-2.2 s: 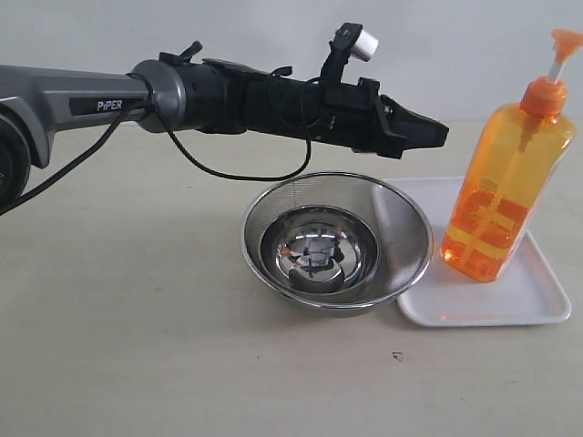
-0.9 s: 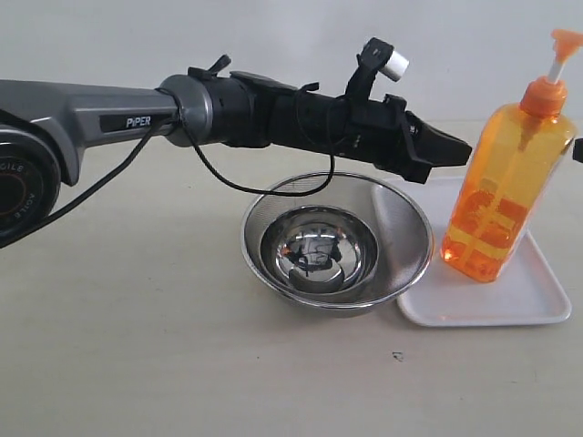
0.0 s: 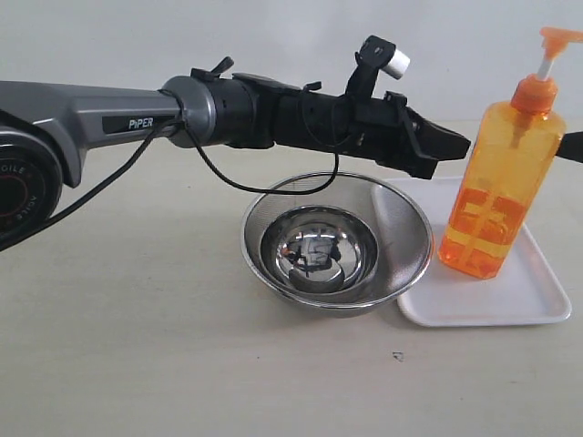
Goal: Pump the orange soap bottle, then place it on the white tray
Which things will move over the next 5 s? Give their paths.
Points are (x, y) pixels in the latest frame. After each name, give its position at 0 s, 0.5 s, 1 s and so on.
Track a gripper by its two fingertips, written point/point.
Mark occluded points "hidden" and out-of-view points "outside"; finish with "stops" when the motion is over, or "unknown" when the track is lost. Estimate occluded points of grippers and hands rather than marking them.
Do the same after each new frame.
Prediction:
robot's left gripper: (467, 148)/(470, 150) (479, 160)/(481, 162) (485, 171)/(486, 173) (487, 174)/(489, 176) (487, 174)/(489, 176) (487, 174)/(489, 176) (486, 175)/(488, 177) (447, 149)/(449, 151) (405, 106)/(406, 107) (364, 91)/(366, 92) (337, 79)/(338, 81)
robot's right gripper: (559, 150)/(559, 150) (558, 146)/(558, 146) (557, 146)/(557, 146) (553, 148)/(553, 148) (553, 149)/(553, 149) (553, 147)/(553, 147) (553, 147)/(553, 147) (564, 153)/(564, 153) outside outside outside

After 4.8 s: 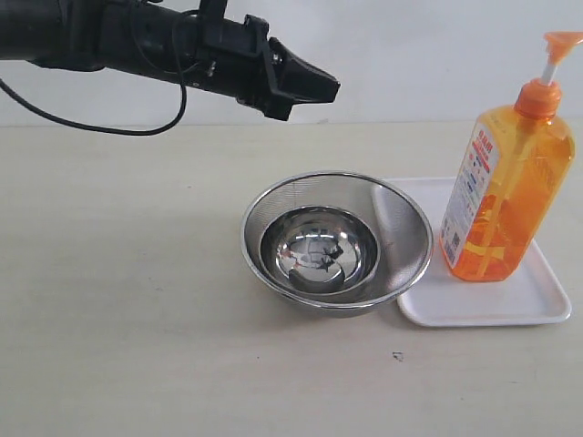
robot's left gripper: (338, 90)/(340, 92) (350, 65)/(352, 67) (367, 70)/(369, 72) (349, 54)/(351, 57) (283, 5)/(285, 8) outside outside (15, 7)/(21, 9) stops

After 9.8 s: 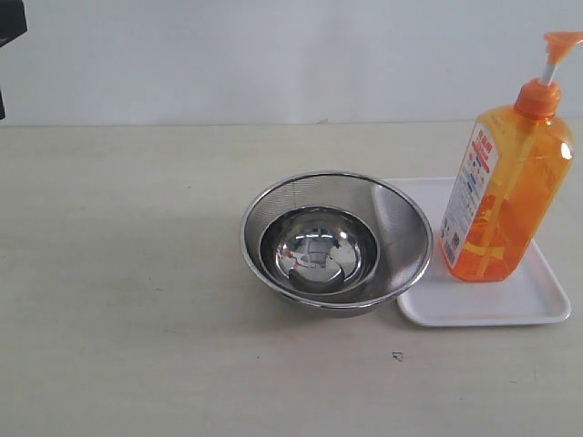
robot's left gripper: (16, 8)/(21, 11) (16, 8)/(21, 11) (16, 8)/(21, 11) (16, 8)/(21, 11) (16, 8)/(21, 11) (16, 8)/(21, 11) (16, 9)/(22, 12) (16, 9)/(22, 12) (16, 9)/(22, 12) (16, 9)/(22, 12) outside

